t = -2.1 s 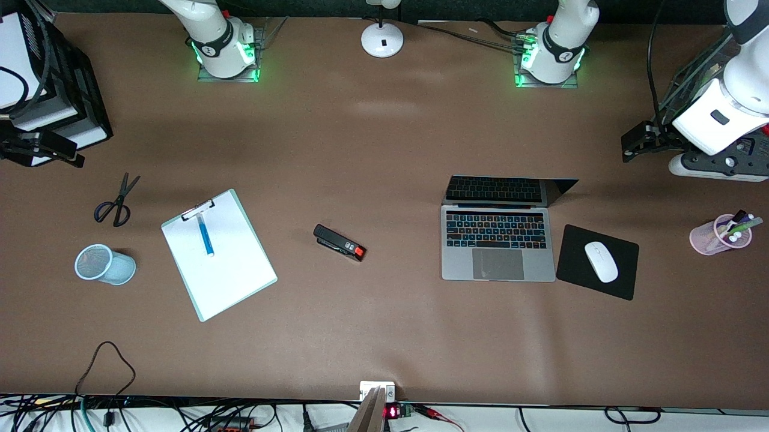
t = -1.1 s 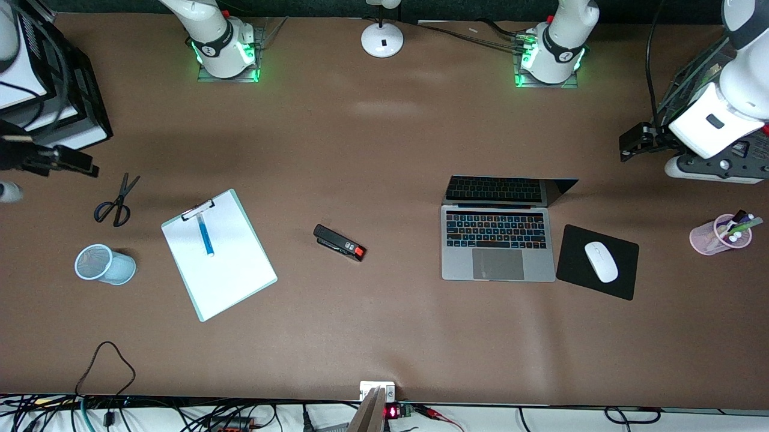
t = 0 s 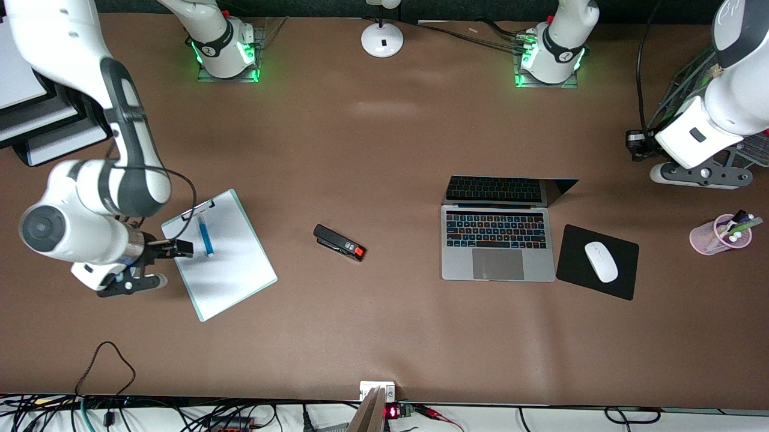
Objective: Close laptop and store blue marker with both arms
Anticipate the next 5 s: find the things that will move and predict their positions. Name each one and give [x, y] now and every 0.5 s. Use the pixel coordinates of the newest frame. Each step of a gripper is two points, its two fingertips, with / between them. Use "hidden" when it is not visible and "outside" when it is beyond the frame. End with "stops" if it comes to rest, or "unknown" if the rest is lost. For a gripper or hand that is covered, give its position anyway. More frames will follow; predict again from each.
robot's left gripper: [633, 157]/[633, 157] [602, 146]/[603, 146] [541, 146]/[542, 146] [513, 152]/[513, 152] [508, 173]/[508, 173] [510, 189]/[511, 189] [515, 208]/[515, 208] [513, 225]/[513, 226] [508, 234]/[508, 234] [504, 244]/[505, 244] [500, 250]/[500, 250]
robot's right gripper: [154, 261]/[189, 255] [183, 262]/[216, 252] [186, 263]/[217, 254] [191, 259]/[217, 251] [197, 254]/[216, 248] [202, 251]/[211, 248] [203, 251]/[213, 247] [202, 251]/[212, 247] [203, 250]/[211, 248] [204, 250]/[210, 248] [196, 258]/[201, 256]

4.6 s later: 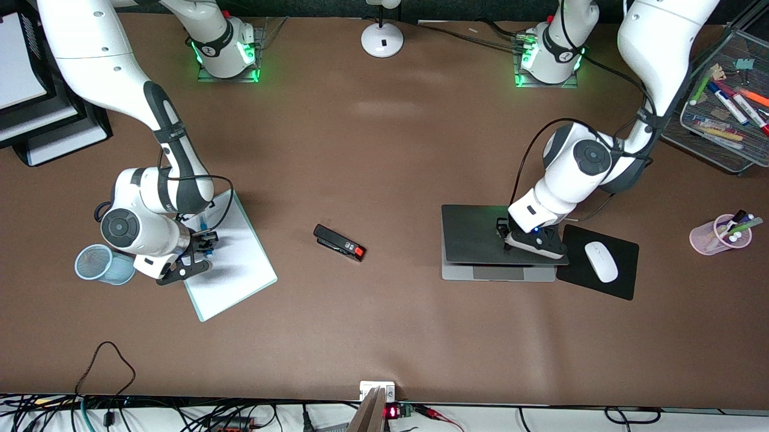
blue marker: [204, 234] [193, 242] [155, 237] [122, 233] [101, 229] [80, 225] [74, 223] [78, 226] [72, 235] [68, 244] [66, 252]
robot's left gripper: [504, 246]/[504, 246] [500, 251]/[500, 251] [494, 253]/[494, 253] [494, 254]/[494, 254] [494, 254]/[494, 254] [499, 254]/[500, 254] [520, 231]/[522, 232] [533, 207]/[553, 212] [536, 192]/[577, 201] [576, 169]/[621, 177] [604, 156]/[652, 167]
robot's right gripper: [204, 250]/[209, 248] [191, 260]/[197, 258] [155, 256]/[161, 254] [114, 246]/[122, 241] [67, 249]/[74, 242] [73, 227]/[76, 219] [81, 218]/[83, 212] [77, 224]/[78, 217] [75, 232]/[77, 225] [64, 244]/[67, 238] [62, 251]/[66, 245]

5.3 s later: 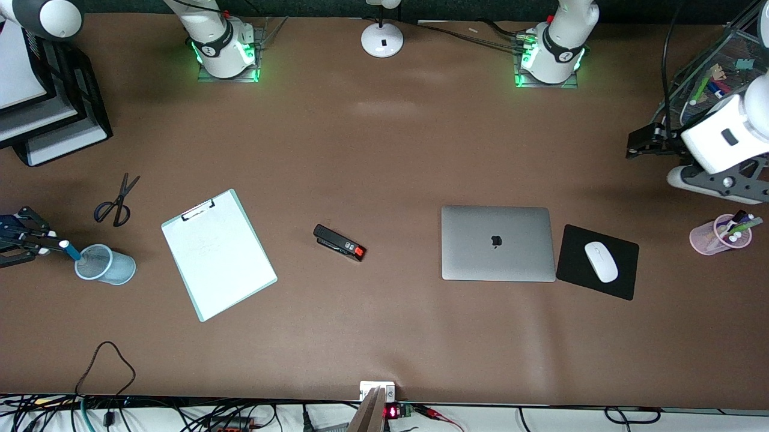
blue marker: [71, 251] [75, 250] [86, 252] [89, 258] [98, 259] [103, 261] [108, 266] stops
robot's left gripper: [629, 155]/[677, 166] [635, 160]/[684, 169] [643, 162]/[691, 169] [641, 161]/[689, 168] [641, 160]/[689, 167] [642, 158]/[690, 166] [638, 158]/[686, 166] [646, 164]/[695, 172] stops
robot's right gripper: [69, 251]/[73, 244] [72, 249]/[75, 242] [82, 252]/[85, 246] [86, 258]/[88, 252] [100, 257]/[102, 252] [99, 258]/[101, 252] [87, 268]/[98, 241] [37, 257]/[52, 218] [29, 242]/[47, 201] [63, 228]/[89, 196] [99, 207]/[133, 188]

